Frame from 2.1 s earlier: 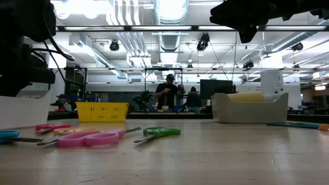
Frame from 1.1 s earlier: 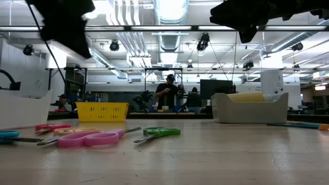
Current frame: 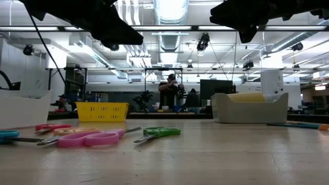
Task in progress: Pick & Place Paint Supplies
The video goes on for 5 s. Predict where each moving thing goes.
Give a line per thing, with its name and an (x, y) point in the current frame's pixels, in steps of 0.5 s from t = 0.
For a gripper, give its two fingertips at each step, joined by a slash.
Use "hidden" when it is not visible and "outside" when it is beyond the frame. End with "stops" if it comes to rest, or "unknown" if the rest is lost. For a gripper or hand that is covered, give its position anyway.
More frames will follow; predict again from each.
robot's left gripper: (142, 41)/(142, 39) (140, 46)/(140, 43) (140, 46)/(140, 44) (140, 46)/(140, 44) (138, 49)/(138, 48) stops
robot's right gripper: (211, 14)/(210, 20) (211, 14)/(210, 20) (211, 14)/(210, 20) (210, 5)/(209, 14) (220, 11)/(223, 21) (302, 59)/(311, 60) outside outside outside outside outside

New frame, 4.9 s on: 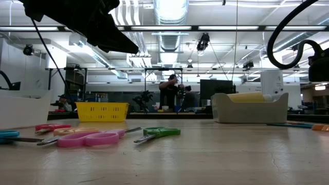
teal paintbrush with orange bristles: (323, 127) (320, 115) (284, 75) (197, 77) (157, 100) (145, 117) (145, 124) (144, 125) (142, 125) stops
robot's left gripper: (138, 51)/(137, 49) (137, 51)/(137, 49) (138, 51)/(137, 49) (138, 51)/(137, 49) (137, 51)/(137, 50) (137, 52)/(137, 50) (136, 54)/(135, 52) stops
robot's right gripper: outside outside (267, 71)/(270, 73) (183, 66)/(185, 69) (152, 95)/(154, 97) (140, 112)/(143, 114) (143, 123)/(146, 124) (141, 125)/(144, 127) (138, 123)/(142, 126) (135, 121)/(144, 126) (148, 106)/(157, 110)

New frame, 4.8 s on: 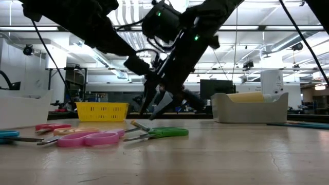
robot's left gripper: (135, 56)/(134, 54) (134, 57)/(133, 56) (133, 58)/(133, 57) (131, 62)/(130, 61) (130, 64)/(128, 63) (129, 65)/(129, 63) (119, 75)/(123, 69) (127, 57)/(132, 51) (138, 89)/(145, 86) (140, 105)/(148, 102) (134, 117)/(142, 115)
robot's right gripper: (140, 113)/(149, 117) (156, 91)/(164, 94) (190, 55)/(196, 59) (214, 24)/(217, 30) (225, 12)/(226, 17) stops

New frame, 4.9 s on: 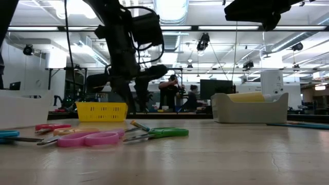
teal paintbrush with orange bristles: (141, 126) (141, 126) (142, 126) (141, 124) (118, 110) (67, 80) (23, 55) (12, 73) hidden hidden hidden
robot's left gripper: (135, 113)/(142, 111) (133, 125)/(140, 123) (133, 126)/(134, 125) (133, 126)/(134, 125) (128, 111)/(130, 111) (96, 77)/(98, 77) (41, 58)/(43, 58) (7, 67)/(9, 67) outside (18, 98)/(19, 99) (17, 100)/(19, 100)

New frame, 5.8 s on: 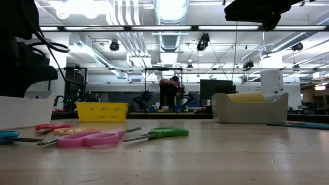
robot's left gripper: (13, 117)/(15, 117) (9, 118)/(17, 118) (7, 111)/(17, 112) (38, 84)/(46, 83) (103, 44)/(105, 44) (132, 21)/(131, 19) (144, 31)/(142, 29) (144, 30)/(142, 27) (139, 41)/(137, 40) stops

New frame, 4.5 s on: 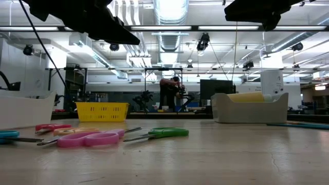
thin teal paintbrush: (303, 126) (303, 126) (303, 126) (303, 126) (303, 126) (303, 126) (304, 126) (304, 126) (303, 126) (301, 125) (274, 104)
robot's left gripper: (139, 42)/(136, 40) (139, 42)/(136, 41) (139, 42)/(136, 41) (138, 44)/(135, 42) (136, 49)/(133, 47) stops
robot's right gripper: (226, 13)/(226, 18) (225, 11)/(226, 17) (222, 1)/(223, 11) (271, 63)/(276, 67) (294, 92)/(298, 93) (297, 116)/(300, 115) (294, 126)/(296, 124) (295, 130)/(297, 130) (298, 132)/(298, 132) (288, 126)/(289, 126) (249, 102)/(249, 102)

